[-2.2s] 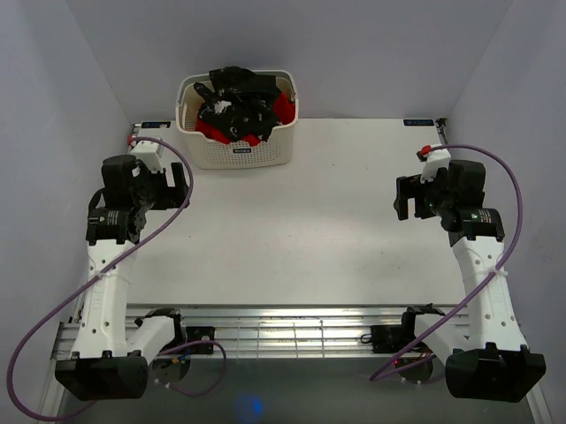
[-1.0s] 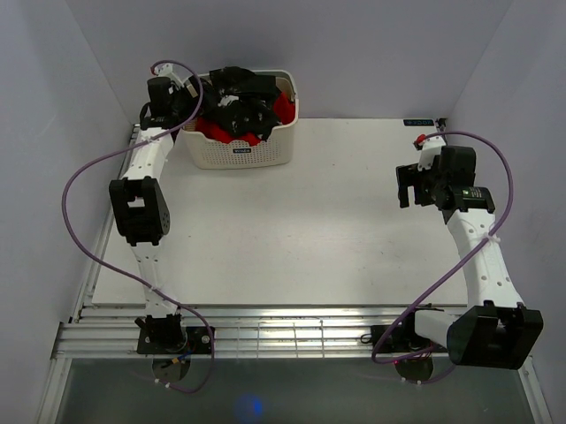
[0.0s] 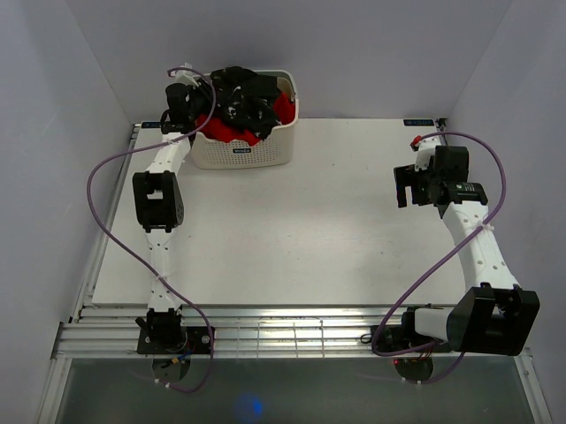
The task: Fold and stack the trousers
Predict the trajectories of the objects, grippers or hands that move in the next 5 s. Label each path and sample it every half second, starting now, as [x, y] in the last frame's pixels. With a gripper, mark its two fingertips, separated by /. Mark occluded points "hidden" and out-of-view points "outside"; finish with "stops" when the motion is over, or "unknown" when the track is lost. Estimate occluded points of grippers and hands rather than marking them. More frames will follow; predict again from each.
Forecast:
black and white patterned trousers: [241, 100] [242, 92] [244, 71] [245, 103] [245, 182] [248, 231] [230, 238] [237, 233] [247, 228] [263, 220] [277, 221]
robot's left gripper: [226, 96]/[230, 95] [230, 74]/[230, 74] outside outside [230, 127]/[231, 129] [223, 222]/[224, 223] [192, 192]/[210, 211] [226, 199]/[239, 215] [228, 217]/[228, 217] [261, 143]/[261, 143] [242, 196]/[242, 196]
robot's right gripper: [399, 197]/[428, 191] [401, 194]/[431, 188] [403, 190]/[433, 184] [389, 191]/[416, 179] [360, 196]/[380, 180] [327, 217]/[342, 195] [316, 229]/[332, 210] [304, 243]/[314, 219] [318, 228]/[318, 227] [370, 214]/[383, 202] [313, 213]/[324, 188]

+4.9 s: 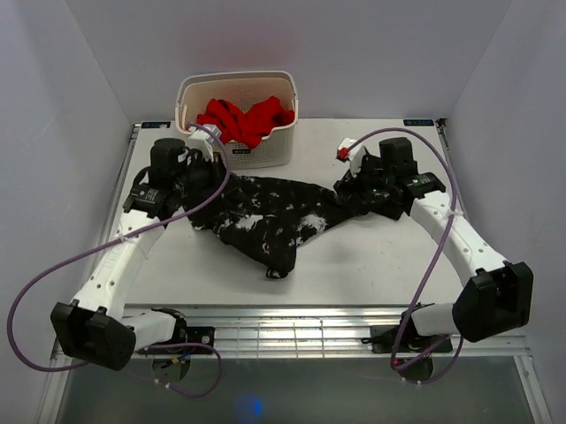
black and white patterned trousers: [279, 214] [274, 233] [273, 231] [275, 224] [280, 212] [284, 207] [285, 207] [289, 205] [298, 204] [309, 212] [283, 197]
robot's left gripper: [241, 183]/[241, 183] [238, 200]/[239, 200] [227, 180]/[228, 180] [217, 176]/[217, 176] [218, 175]/[218, 175] [219, 176]/[219, 176] [220, 176]/[220, 176] [210, 178]/[210, 178] [177, 172]/[177, 172] [150, 188]/[150, 188] [161, 182]/[161, 181]
robot's right gripper: [336, 201]/[352, 179] [275, 245]/[278, 219] [235, 292]/[230, 264] [247, 302]/[244, 289] [345, 220]/[347, 212] [279, 242]/[278, 219] [238, 265]/[236, 245] [277, 256]/[277, 256] [396, 201]/[396, 201] [450, 186]/[450, 186] [416, 146]/[416, 146]

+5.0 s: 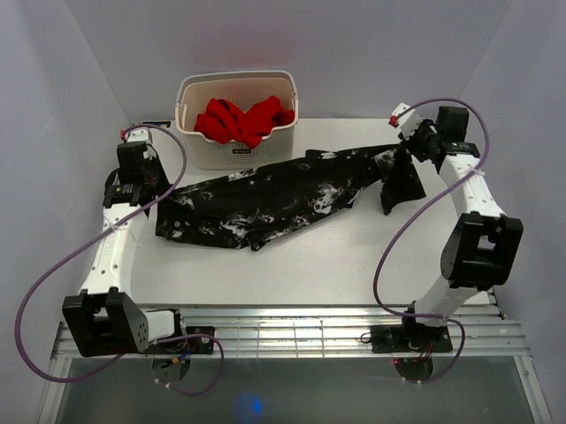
black and white patterned trousers: [281, 196] [276, 201] [276, 201] [276, 201] [280, 204] [319, 211] [323, 216] stops
robot's left gripper: [161, 181]/[161, 181] [162, 179]/[163, 179] [165, 179]/[165, 179] [164, 181]/[165, 181] [160, 178]/[161, 178] [153, 175]/[153, 175] [148, 187]/[171, 180] [163, 221]/[177, 216] [179, 206]/[180, 206] [135, 178]/[135, 178] [160, 226]/[175, 222]
robot's right gripper: [411, 146]/[412, 145] [399, 164]/[416, 152] [358, 213]/[367, 208] [341, 209]/[350, 204] [363, 195]/[363, 194] [442, 207]/[442, 207] [438, 234]/[438, 234] [438, 235]/[441, 234] [442, 232]/[443, 232] [455, 221]/[455, 221] [428, 225]/[444, 210]

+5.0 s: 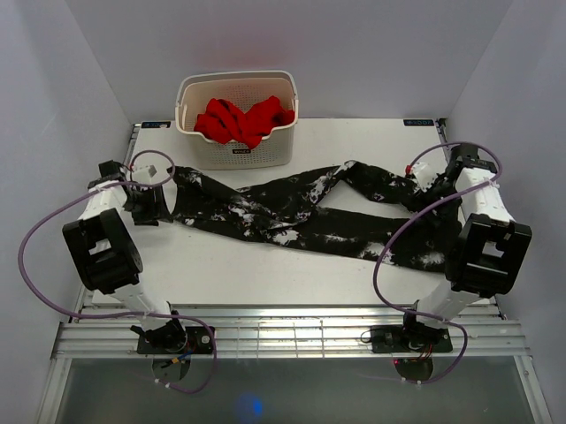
black and white patterned trousers: [324, 216] [324, 216] [324, 216] [314, 216] [287, 217] [278, 221] [280, 218] [289, 215] [283, 221] stops
robot's left gripper: [158, 223]/[172, 220] [164, 219]/[178, 214] [174, 215]/[178, 213] [180, 217]/[180, 217] [146, 183]/[146, 183] [163, 178]/[163, 178] [176, 183]/[176, 183] [145, 187]/[157, 183] [167, 219]/[175, 217] [150, 197]/[161, 193] [159, 191]/[164, 189]
robot's right gripper: [427, 226]/[442, 211] [392, 244]/[402, 224] [367, 249]/[370, 238] [366, 244]/[366, 244] [369, 243]/[369, 243] [341, 255]/[344, 235] [356, 248]/[360, 234] [381, 252]/[387, 237] [322, 202]/[330, 183] [266, 212]/[273, 196] [283, 212]/[289, 197]

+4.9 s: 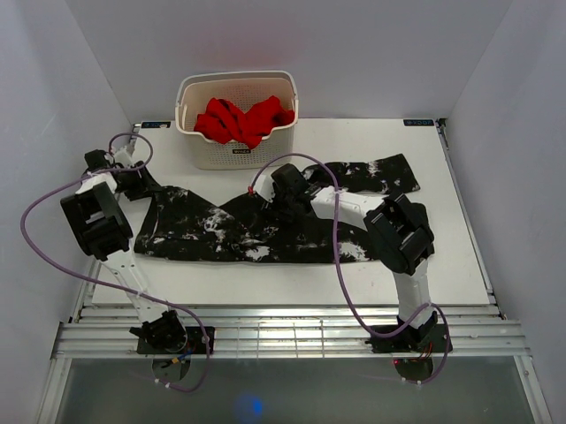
black and white patterned trousers: [283, 221] [285, 219] [287, 218] [296, 216] [311, 214] [327, 217] [335, 218] [336, 221] [338, 223] stops
robot's left gripper: [153, 194]/[164, 189] [169, 179]/[169, 179] [193, 181]/[193, 181] [208, 187]/[208, 187] [177, 153]/[193, 166] [164, 165]/[178, 180] [210, 183]/[217, 206] [220, 172]/[225, 198] [215, 201]/[214, 229] [215, 235]/[212, 257] [215, 210]/[216, 236]
robot's right gripper: [282, 213]/[288, 196] [302, 216]/[310, 201] [252, 157]/[261, 125] [216, 209]/[214, 180] [244, 173]/[244, 172] [291, 190]/[291, 189] [314, 241]/[313, 240] [308, 273]/[308, 272] [295, 276]/[295, 276] [299, 248]/[299, 247] [295, 246]/[295, 245]

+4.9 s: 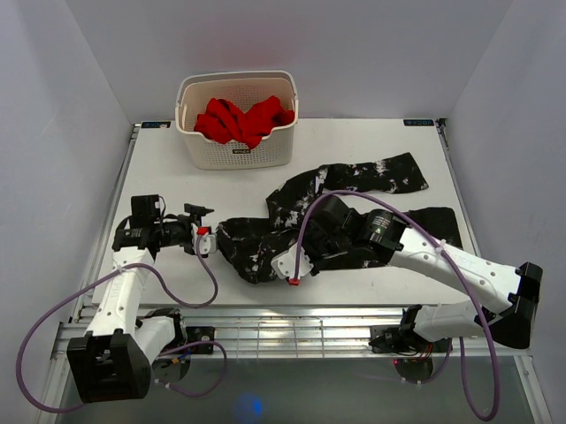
black and white patterned trousers: [341, 224] [341, 223] [336, 219] [316, 205] [307, 215] [303, 220] [299, 222] [297, 223] [287, 225] [275, 216] [271, 216]
robot's left gripper: [215, 211]/[216, 238] [219, 226]/[216, 248] [217, 238]/[217, 238] [222, 240]/[222, 240] [221, 225]/[221, 225] [206, 219]/[206, 219] [193, 236]/[203, 245] [154, 231]/[173, 239] [159, 253]/[166, 256] [154, 181]/[157, 182] [153, 186]/[174, 200]
robot's right gripper: [297, 247]/[296, 246] [291, 232]/[290, 231] [286, 183]/[286, 182] [216, 132]/[216, 131] [226, 159]/[226, 133] [405, 181]/[417, 148] [425, 265]/[427, 237] [421, 256]/[420, 241] [423, 244]/[423, 244] [416, 237]/[416, 237] [420, 259]/[420, 231]

